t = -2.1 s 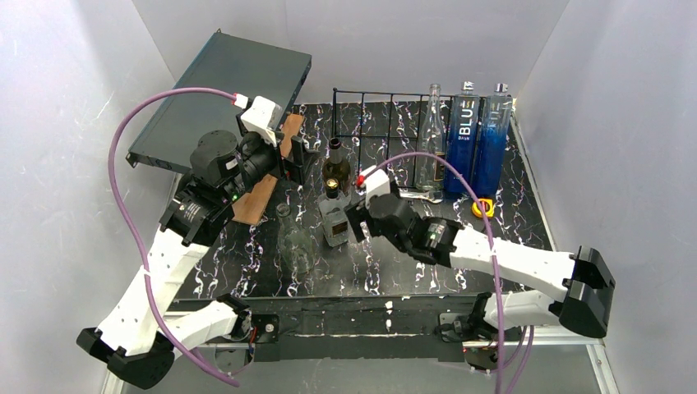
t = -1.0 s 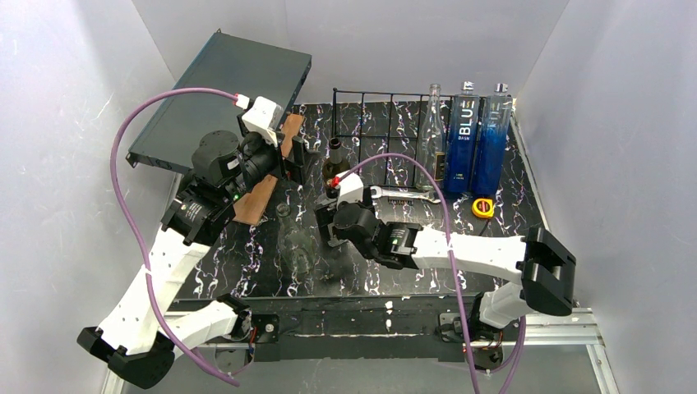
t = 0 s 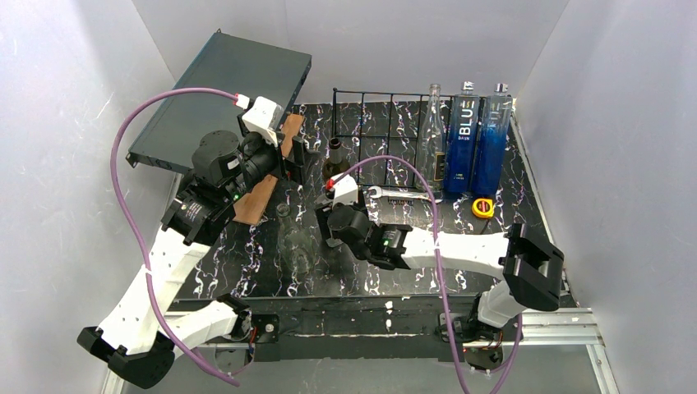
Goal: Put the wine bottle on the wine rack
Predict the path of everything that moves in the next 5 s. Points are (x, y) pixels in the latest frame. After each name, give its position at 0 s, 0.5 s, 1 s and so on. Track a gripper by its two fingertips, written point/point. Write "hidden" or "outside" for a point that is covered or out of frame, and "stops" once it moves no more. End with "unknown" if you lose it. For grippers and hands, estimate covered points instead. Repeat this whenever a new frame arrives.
square clear bottle with black and gold label: (334, 216) (356, 208) (387, 185) (397, 161) (402, 149) (401, 147) stops
robot's right gripper: (321, 217)/(346, 207) (346, 206)/(372, 196) (384, 180)/(411, 175) (383, 151)/(410, 149) (388, 144)/(413, 144) (389, 142)/(413, 143) (389, 136)/(413, 138) stops

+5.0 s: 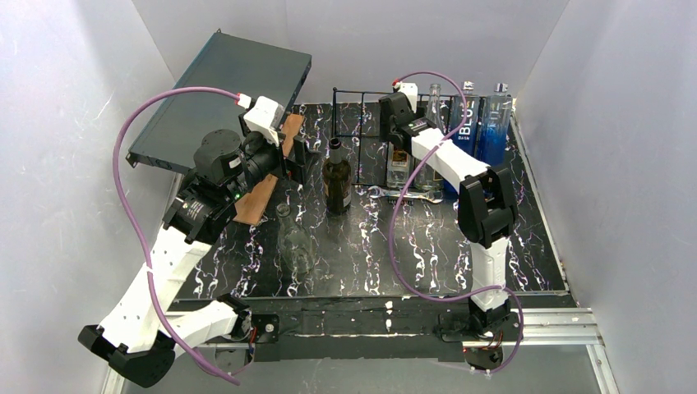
dark green wine bottle: (337, 178) (337, 178) (337, 178) (337, 178) (337, 178) (337, 178) (337, 178) (338, 175) (345, 169) (365, 146) (369, 144)
robot's right gripper: (389, 133)/(412, 135) (386, 132)/(415, 132) (374, 164)/(403, 157) (340, 197)/(364, 181) (328, 188)/(355, 175) (325, 184)/(352, 173) (322, 181)/(349, 172) (323, 179)/(348, 171) (337, 169)/(362, 162) (352, 146)/(379, 142) (357, 143)/(383, 140)

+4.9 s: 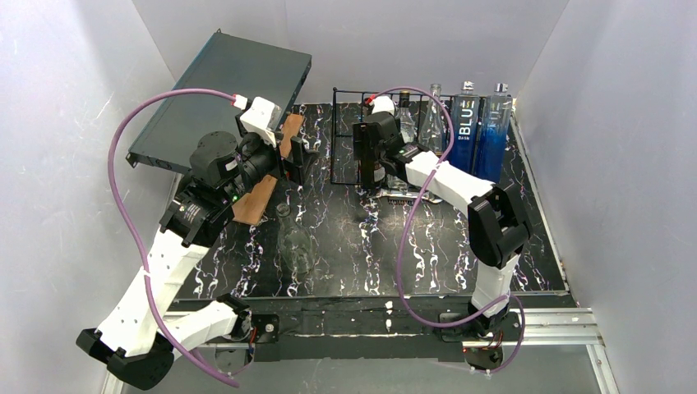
robot's right gripper: (358, 146)/(384, 144) (358, 142)/(384, 141) (358, 137)/(384, 137) (361, 136)/(386, 137) (361, 136)/(386, 137) (359, 136)/(386, 137) (357, 135)/(387, 135) (352, 168)/(381, 159) (325, 232)/(346, 209) (283, 243)/(305, 218) (281, 230)/(303, 211)

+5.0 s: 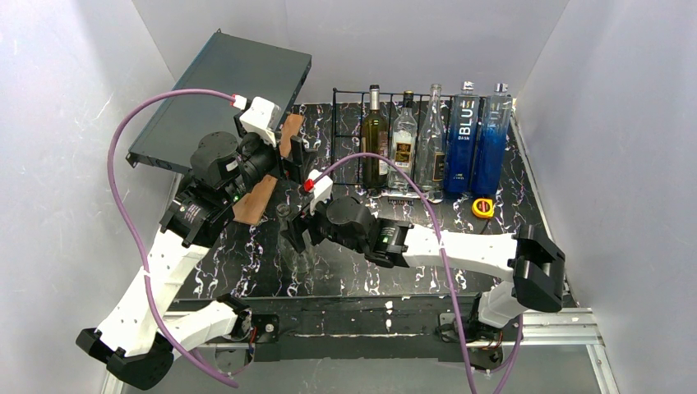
round clear glass wine bottle: (294, 243) (294, 243) (295, 238) (300, 231) (309, 217) (328, 182) (340, 159) (345, 149) (345, 145) (344, 139) (344, 136)
robot's right gripper: (281, 232)/(304, 211) (279, 231)/(299, 215) (281, 225)/(295, 213) (290, 210)/(305, 202) (308, 189)/(323, 185) (333, 153)/(348, 151) (335, 135)/(351, 133) (341, 127)/(357, 125) (338, 125)/(354, 123) (335, 119)/(350, 116) (336, 109)/(351, 107)

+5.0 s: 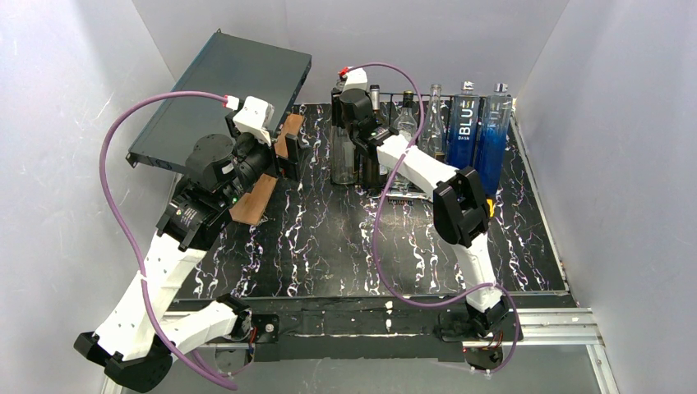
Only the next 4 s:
robot's left gripper: (274, 131)/(310, 147) (273, 131)/(309, 146) (273, 130)/(309, 146) (273, 130)/(309, 146) (274, 131)/(310, 146) (282, 137)/(317, 152) (249, 149)/(288, 162) (208, 174)/(248, 181) (187, 177)/(228, 181)
robot's right gripper: (336, 107)/(351, 106) (337, 108)/(352, 107) (339, 108)/(353, 107) (338, 111)/(357, 110) (338, 107)/(363, 106) (350, 130)/(381, 124) (418, 159)/(454, 153) (453, 169)/(491, 165) (472, 168)/(512, 166)

